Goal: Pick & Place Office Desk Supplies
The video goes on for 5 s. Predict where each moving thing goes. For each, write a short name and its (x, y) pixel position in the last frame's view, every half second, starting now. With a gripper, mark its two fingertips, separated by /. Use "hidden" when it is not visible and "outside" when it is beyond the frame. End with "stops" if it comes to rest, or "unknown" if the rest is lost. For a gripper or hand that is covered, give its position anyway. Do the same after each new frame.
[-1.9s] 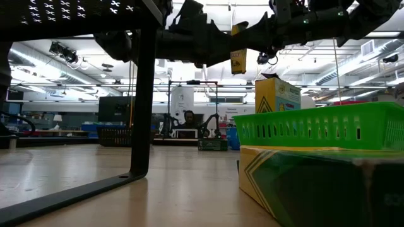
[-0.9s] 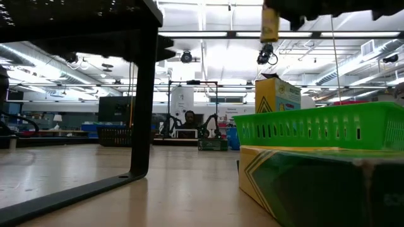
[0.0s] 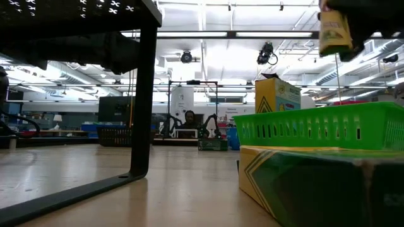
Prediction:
yellow and green crayon box: (335, 23) (335, 58) (325, 85) (316, 103) (317, 111) (319, 111) (316, 111) stops
left gripper: (151, 58)/(151, 64) (151, 59)/(151, 66) (151, 59)/(151, 66) (151, 59)/(151, 66) (151, 59)/(151, 66) (151, 59)/(151, 66) (151, 59)/(151, 66) (152, 60)/(152, 66) (156, 61)/(156, 71) (174, 74)/(172, 82) (209, 102)/(204, 105)
right gripper: (326, 4)/(328, 13) (320, 39)/(313, 50) (310, 67)/(305, 75) (302, 90)/(300, 95) (304, 100)/(300, 106) (306, 95)/(299, 102) (305, 84)/(299, 82) (303, 67)/(300, 76) (300, 42)/(294, 54) (296, 34)/(291, 44) (296, 46)/(297, 49)

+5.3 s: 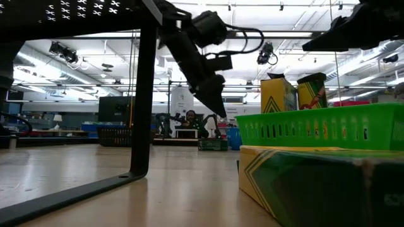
yellow and green crayon box: (213, 145) (213, 145) (214, 145) (210, 145) (198, 146) (181, 147) (179, 147) (179, 147) (182, 147) (194, 147) (209, 147)
left gripper: (226, 117)/(223, 117) (219, 123)/(217, 123) (215, 134)/(212, 134) (209, 140)/(206, 140) (194, 139)/(191, 139) (175, 138)/(172, 138) (181, 103)/(178, 102) (168, 134)/(165, 133) (170, 144)/(166, 143) (194, 143)/(190, 141) (205, 137)/(202, 136)
right gripper: (302, 47)/(304, 50) (303, 49)/(305, 53) (303, 50)/(305, 53) (302, 49)/(304, 52) (298, 51)/(300, 54) (291, 53)/(294, 56) (286, 63)/(289, 66) (280, 64)/(283, 67) (281, 85)/(285, 88) (287, 100)/(292, 102) (291, 109)/(296, 111)

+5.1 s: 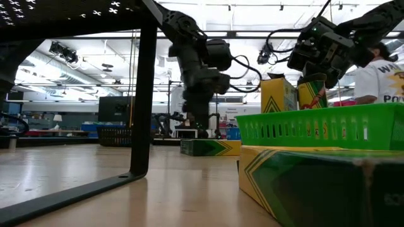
yellow and green crayon box: (212, 148) (212, 148) (212, 148) (212, 148) (212, 148) (213, 148) (223, 148) (243, 148) hidden hidden hidden
left gripper: (207, 136)/(204, 135) (194, 128)/(191, 127) (261, 35)/(256, 34) (211, 75)/(208, 77) (176, 125)/(173, 124) (180, 146)/(177, 145) (193, 150)/(190, 150) (212, 141)/(209, 140) (225, 143)/(222, 143) (239, 146)/(236, 146) (251, 148)/(247, 148)
right gripper: (292, 110)/(297, 112) (281, 115)/(292, 118) (272, 117)/(288, 120) (270, 117)/(287, 120) (270, 118)/(287, 121) (271, 120)/(288, 123) (273, 123)/(289, 126) (273, 133)/(288, 136) (273, 135)/(287, 140) (273, 137)/(286, 145) (272, 138)/(285, 148)

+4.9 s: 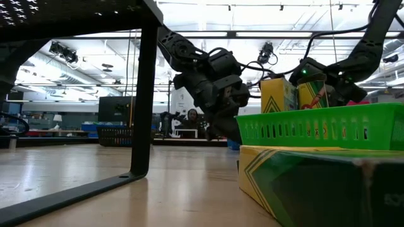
yellow and green crayon box: hidden hidden hidden hidden (256, 146) (253, 142) (250, 139) (245, 134) (237, 109) (229, 74) (252, 47)
left gripper: (250, 148)/(246, 148) (253, 148)/(249, 148) (253, 147)/(249, 147) (245, 145)/(241, 145) (230, 147)/(227, 147) (226, 120)/(222, 123) (223, 91)/(218, 96) (218, 57)/(212, 66) (210, 42)/(204, 49) (185, 12)/(181, 16) (163, 18)/(162, 23)
right gripper: (273, 138)/(285, 148) (271, 137)/(283, 149) (271, 137)/(281, 149) (270, 137)/(279, 149) (270, 140)/(275, 148) (269, 136)/(273, 144) (267, 132)/(271, 139) (262, 124)/(267, 130) (253, 98)/(256, 102) (247, 66)/(250, 68) (269, 39)/(270, 43)

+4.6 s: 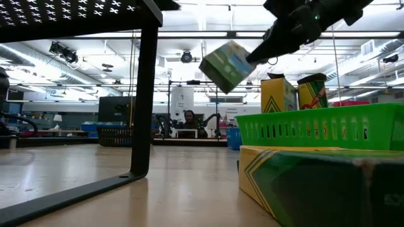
yellow and green crayon box: (314, 110) (314, 110) (314, 110) (314, 110) (314, 110) (314, 110) (319, 112) (334, 112) hidden hidden hidden
yellow and green crayon box: (228, 67) (258, 42) (287, 18) (319, 8) (333, 66) (338, 96) (345, 103) (361, 104) (359, 113) (357, 114) (355, 115)
yellow and green crayon box: (280, 112) (280, 112) (280, 112) (280, 112) (280, 112) (280, 112) (282, 112) (293, 111) stops
green plastic basket: (330, 139) (330, 139) (330, 139) (330, 139) (330, 139) (330, 139) (333, 139) (344, 139) stops
left gripper: (181, 6)/(177, 9) (159, 20)/(159, 27) (137, 35)/(141, 45) stops
right gripper: (246, 59)/(249, 62) (275, 34)/(276, 38) (304, 9)/(302, 15) (343, 0)/(338, 0) (348, 43)/(345, 44) (353, 67)/(349, 65) (361, 74)/(356, 70) (383, 74)/(374, 68) (383, 75)/(367, 71) (357, 42)/(342, 37) (331, 8)/(317, 3)

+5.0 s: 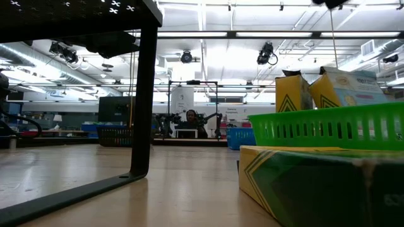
yellow and green crayon box: (328, 186) (328, 186) (328, 186) (328, 186) (307, 183) (257, 174) (224, 159) (211, 152) stops
right gripper: (331, 8)/(317, 3) outside outside outside outside (330, 207)/(314, 204) (246, 175)/(237, 173) (219, 160)/(214, 158) (217, 149)/(212, 146) (219, 127)/(213, 125) (261, 125)/(253, 122)

